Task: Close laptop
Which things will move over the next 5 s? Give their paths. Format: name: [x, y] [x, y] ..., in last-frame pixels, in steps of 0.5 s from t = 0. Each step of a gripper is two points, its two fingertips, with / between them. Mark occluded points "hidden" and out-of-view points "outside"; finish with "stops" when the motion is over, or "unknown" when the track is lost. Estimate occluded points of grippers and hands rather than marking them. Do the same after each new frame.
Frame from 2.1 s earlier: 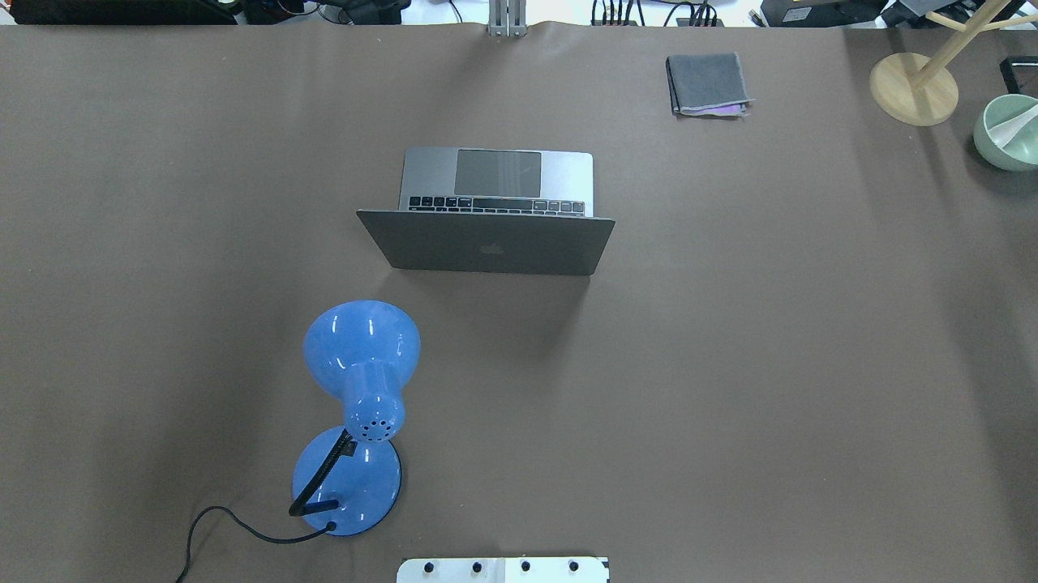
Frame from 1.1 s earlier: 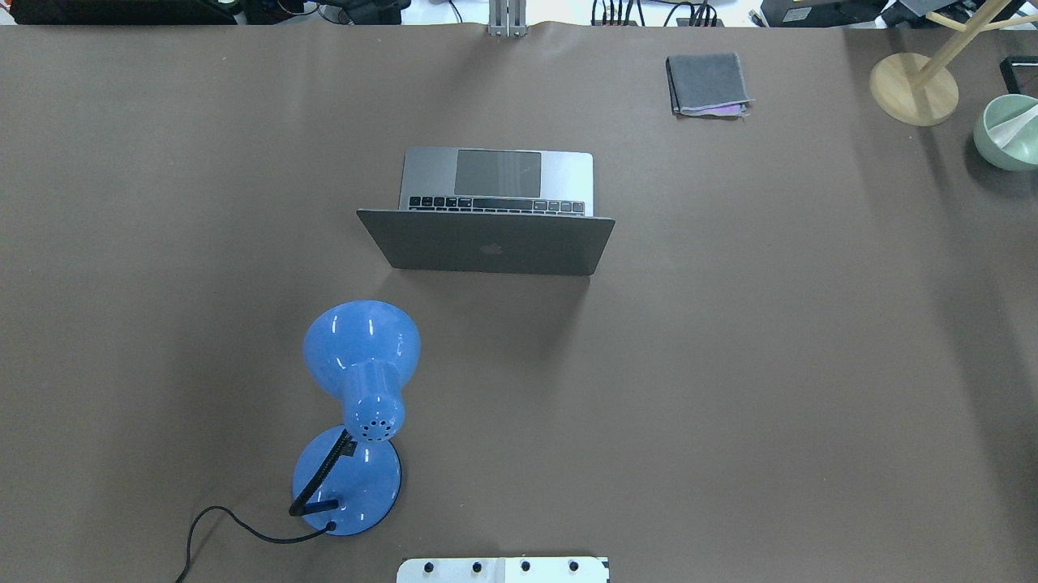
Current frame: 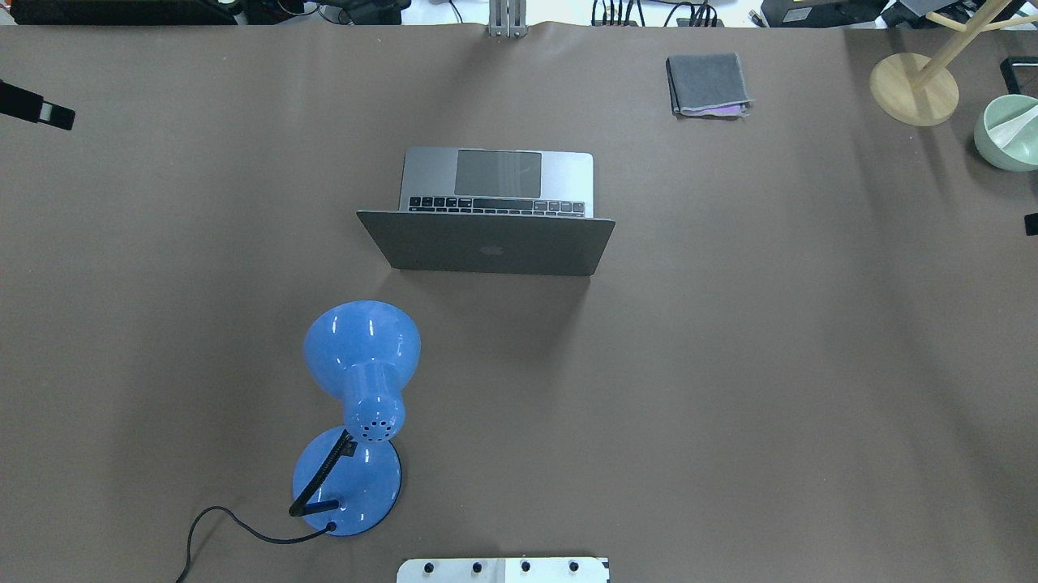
robot's left gripper: [17, 106]/[63, 121] [171, 148]/[172, 148] [276, 185]/[276, 185] [336, 209]/[336, 209] [396, 257]/[396, 257] [413, 258]/[413, 258] [419, 253]/[419, 253] [419, 247]/[419, 247] [418, 241]/[418, 241] [414, 213]/[414, 213] [411, 193]/[411, 193]
robot's right gripper: [1032, 224]/outside [912, 235]/[913, 236] [768, 260]/[768, 260] [684, 297]/[684, 297] [645, 299]/[645, 299] [603, 285]/[603, 285] [584, 276]/[584, 276] [573, 268]/[573, 268] [577, 235]/[577, 235] [567, 210]/[567, 210] [564, 199]/[564, 199]

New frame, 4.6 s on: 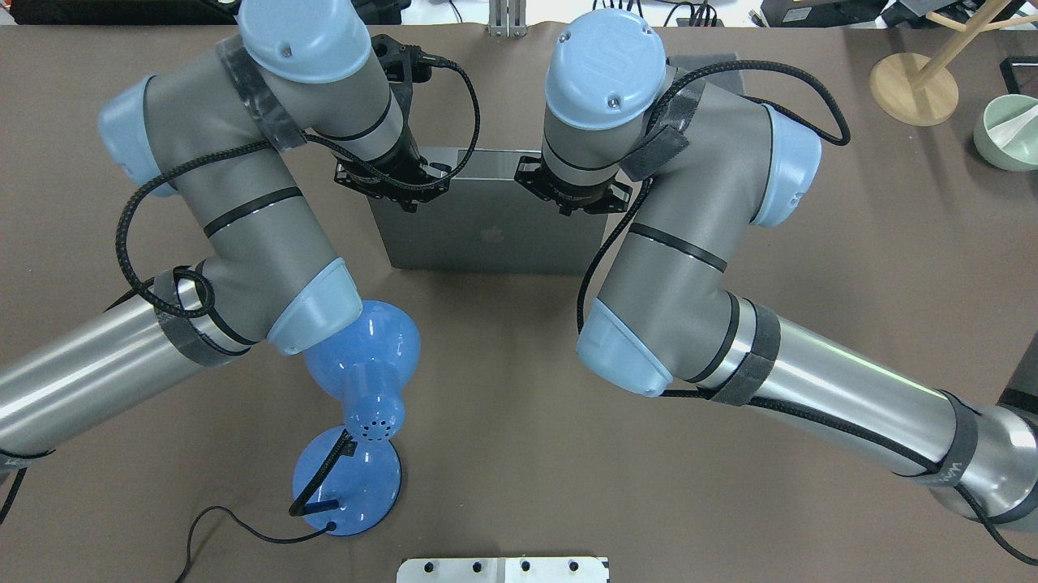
robot's left gripper: [412, 207]/[412, 207] [414, 188]/[414, 188] [417, 169]/[417, 169] [420, 161]/[420, 161] [414, 151]/[414, 151] [411, 143]/[411, 143] [406, 142]/[406, 142] [405, 153]/[405, 153] [411, 151]/[411, 151] [405, 128]/[405, 128] [291, 110]/[327, 119]
robot's right gripper: [566, 207]/[566, 207] [565, 197]/[565, 197] [569, 183]/[569, 183] [559, 164]/[559, 164] [554, 142]/[554, 142] [555, 140]/[555, 140] [558, 147]/[558, 147] [558, 159]/[558, 159] [558, 151]/[558, 151] [610, 108]/[610, 108] [757, 97]/[768, 98]

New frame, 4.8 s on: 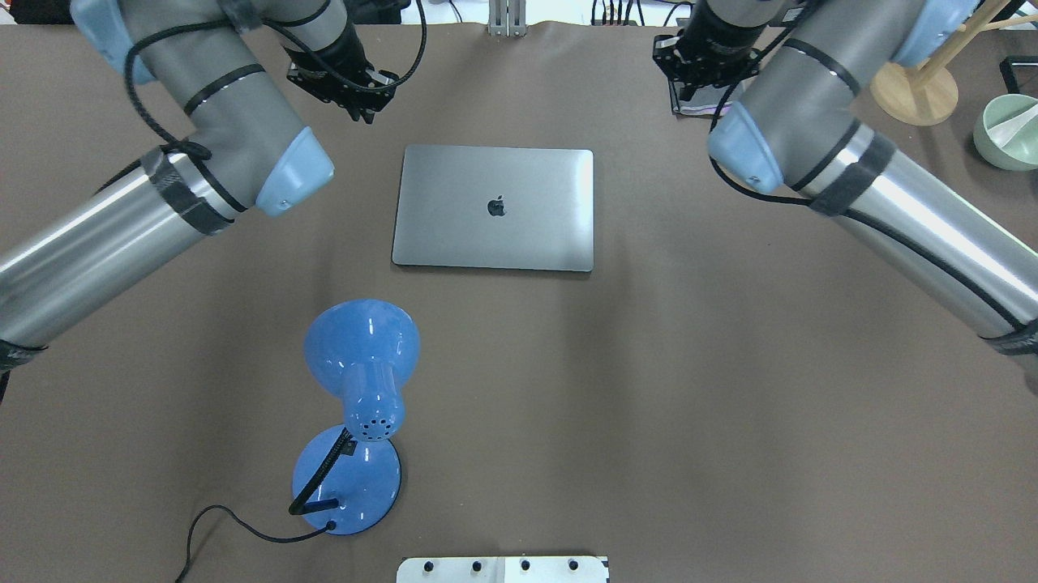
robot's left gripper: [361, 118]/[365, 119] [175, 78]/[243, 102] outside/[11, 98] outside outside outside stops
robot's right gripper: [686, 96]/[688, 96] [840, 112]/[888, 110] outside outside outside outside outside outside stops

